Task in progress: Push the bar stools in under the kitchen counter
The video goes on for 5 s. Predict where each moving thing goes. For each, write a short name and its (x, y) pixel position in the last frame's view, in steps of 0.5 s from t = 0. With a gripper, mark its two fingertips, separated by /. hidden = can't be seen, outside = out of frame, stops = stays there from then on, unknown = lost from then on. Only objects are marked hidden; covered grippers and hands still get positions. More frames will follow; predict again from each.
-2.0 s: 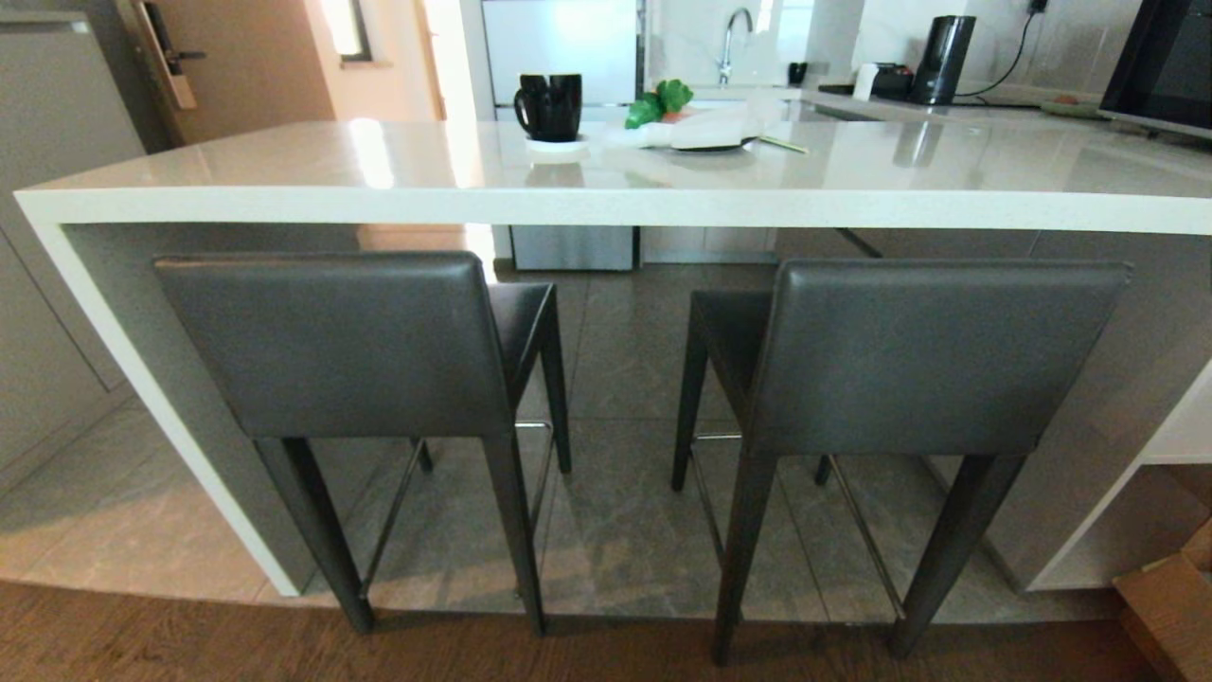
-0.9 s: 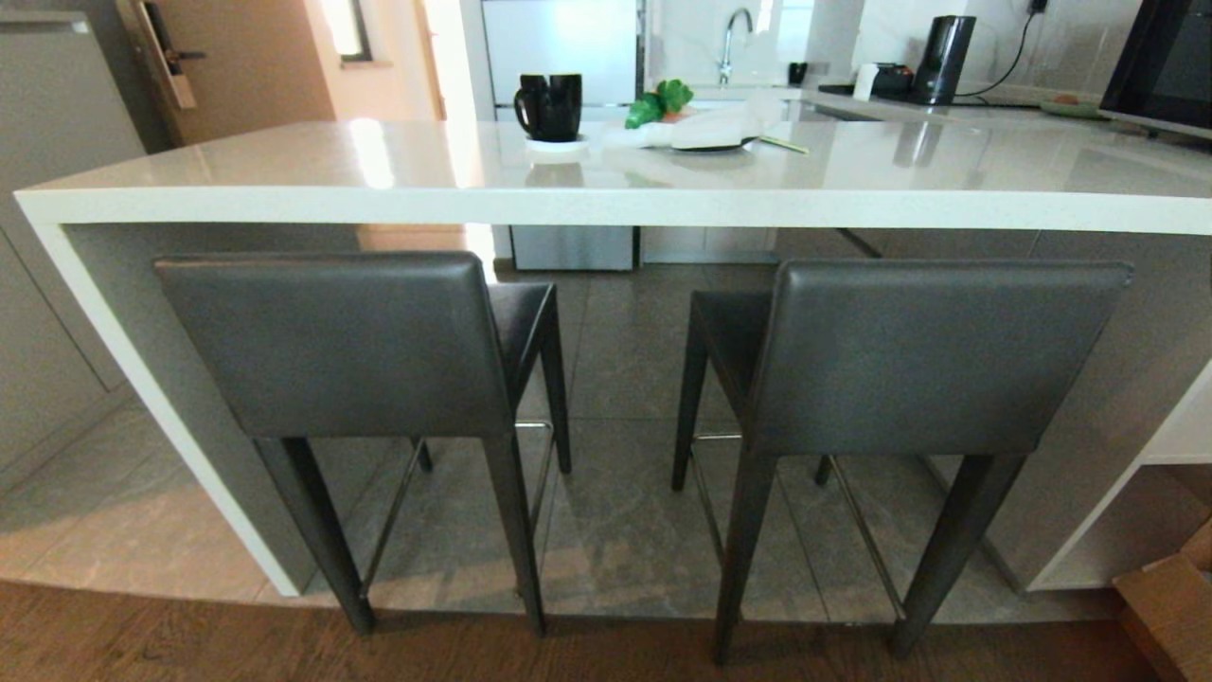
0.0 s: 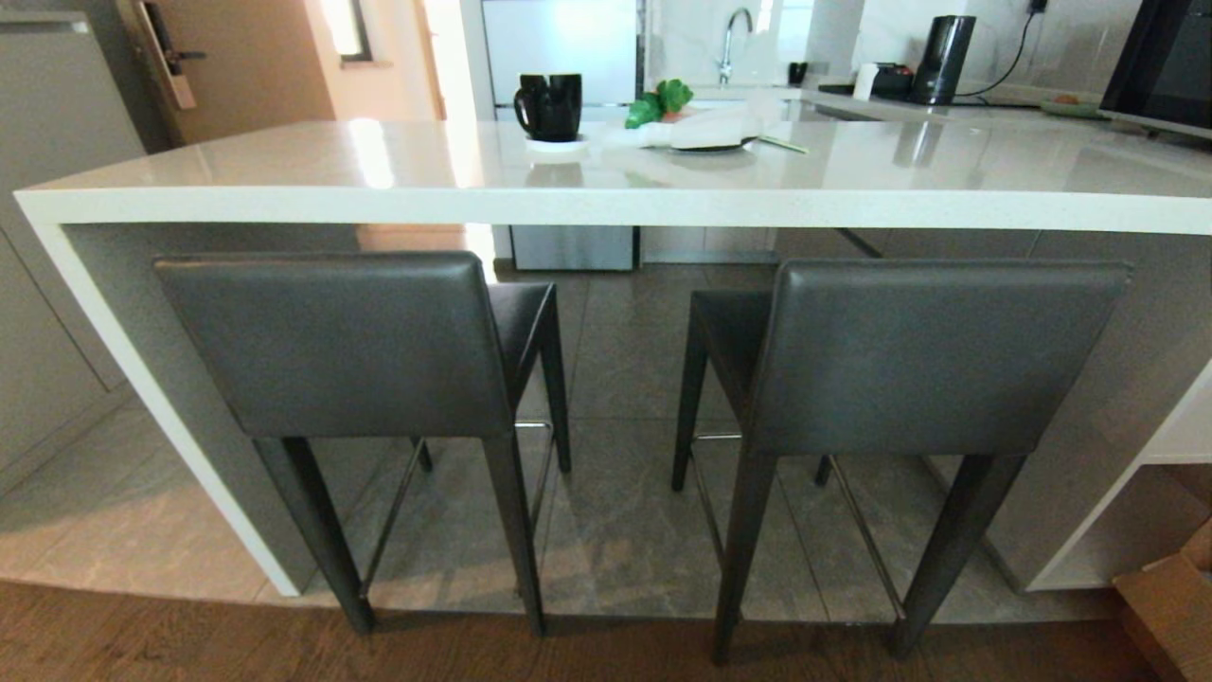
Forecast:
dark grey leather bar stool: (896, 436) (889, 436) (842, 436) (775, 436) (699, 438) (657, 438) (657, 439) (658, 447) (668, 471) (679, 495) (687, 515)

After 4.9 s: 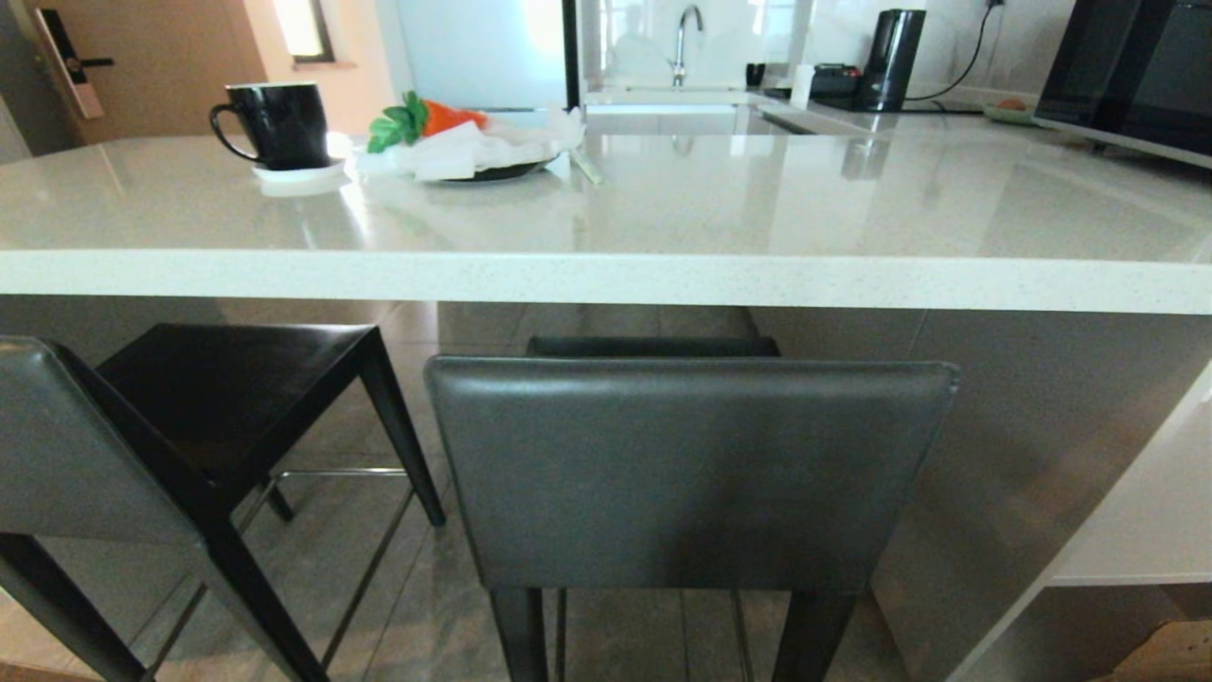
robot's left gripper: outside outside outside outside outside outside outside (148, 556)/(136, 646) (217, 469)/(255, 504) (184, 484)/(251, 517) (50, 468)/(153, 471)
robot's right gripper: outside outside outside outside outside outside outside outside (1156, 549)/(1158, 548) (1189, 500)/(1192, 500) outside

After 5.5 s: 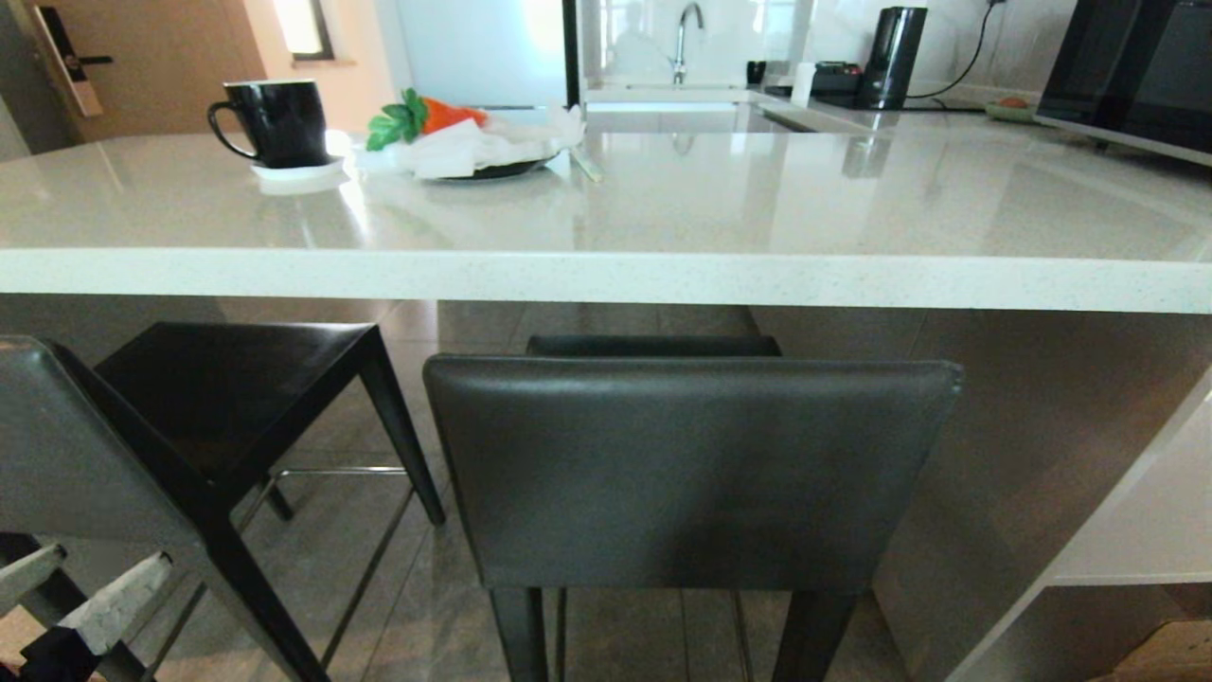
robot's left gripper: (71, 523)/(177, 532) (89, 500)/(193, 521) (192, 535)/(269, 575) (285, 503)/(338, 558) (348, 448)/(404, 498) (407, 438)/(460, 491) (438, 418)/(489, 471) (445, 419)/(496, 472) (467, 429)/(514, 494) (487, 420)/(532, 488) (503, 434)/(546, 501)
robot's right gripper: outside outside (1194, 513)/(1196, 511) (1113, 523)/(1113, 521) (1040, 468)/(1040, 465) (961, 477)/(961, 475) (918, 478)/(918, 475) (896, 469)/(896, 467) (889, 455)/(889, 452) (878, 461)/(878, 459) (858, 477)/(858, 474)

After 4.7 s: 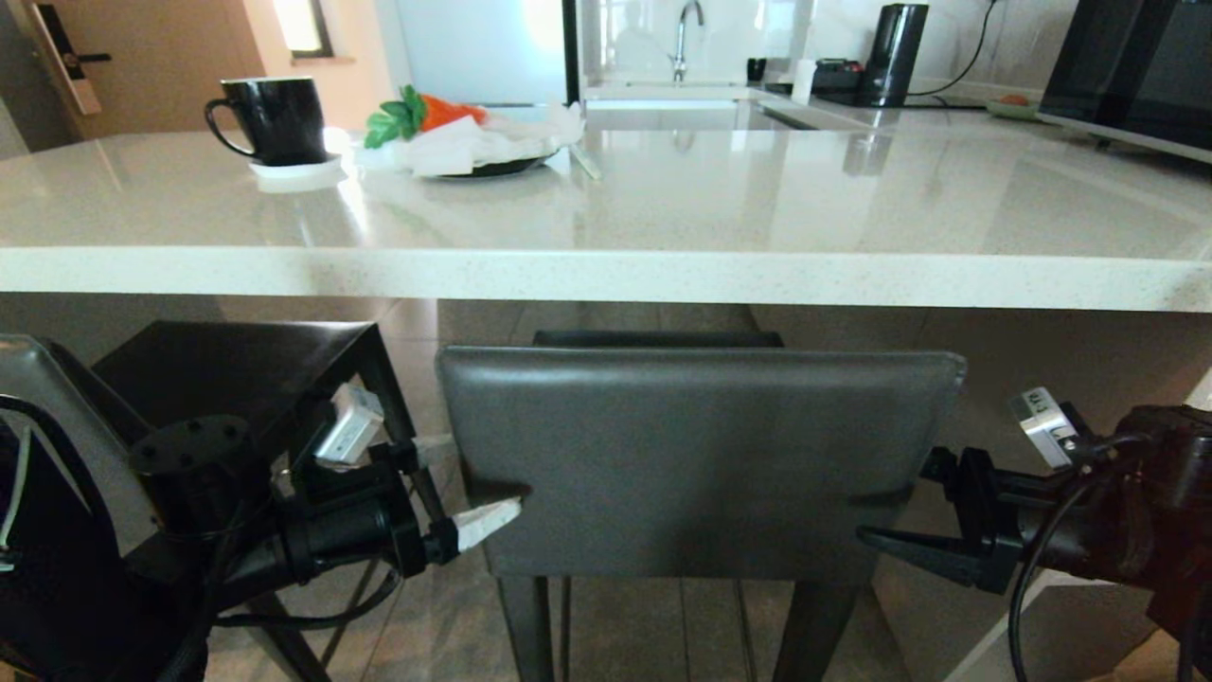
dark grey leather bar stool: (695, 508) (695, 508) (695, 509) (695, 512) (695, 515) (695, 518) (696, 521) (697, 525) (702, 530) stops
robot's left gripper: (492, 420)/(537, 485) (515, 441)/(557, 512) (534, 452)/(576, 527) (541, 447)/(584, 524) (541, 445)/(585, 523) (538, 454)/(582, 532) (538, 454)/(582, 533) (538, 462)/(583, 543) (539, 462)/(586, 544) (532, 454)/(581, 535) (444, 449)/(495, 507)
robot's right gripper: (867, 468)/(867, 466) (858, 482)/(858, 480) (857, 483)/(857, 480) (843, 479)/(843, 477) (839, 477)/(839, 475) (840, 484)/(840, 481) (842, 487)/(841, 484) (843, 494)/(843, 491) (850, 502)/(850, 499) (854, 505)/(854, 502) (910, 462)/(910, 460)

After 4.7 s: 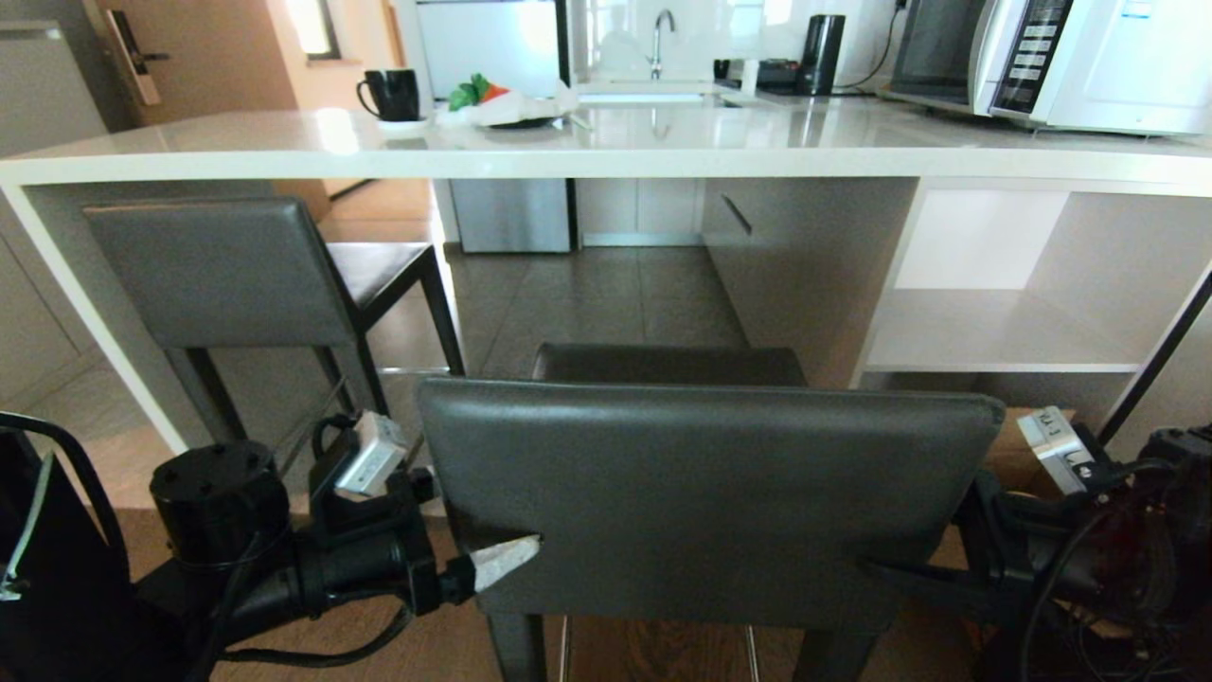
robot's left gripper: (504, 449)/(553, 520) (397, 441)/(452, 490) (316, 435)/(385, 476) (169, 397)/(262, 429) outside outside outside outside outside outside outside
robot's right gripper: (869, 489)/(869, 486) (937, 450)/(937, 448) (1003, 478)/(1003, 476) (1192, 376)/(1191, 375) outside stops

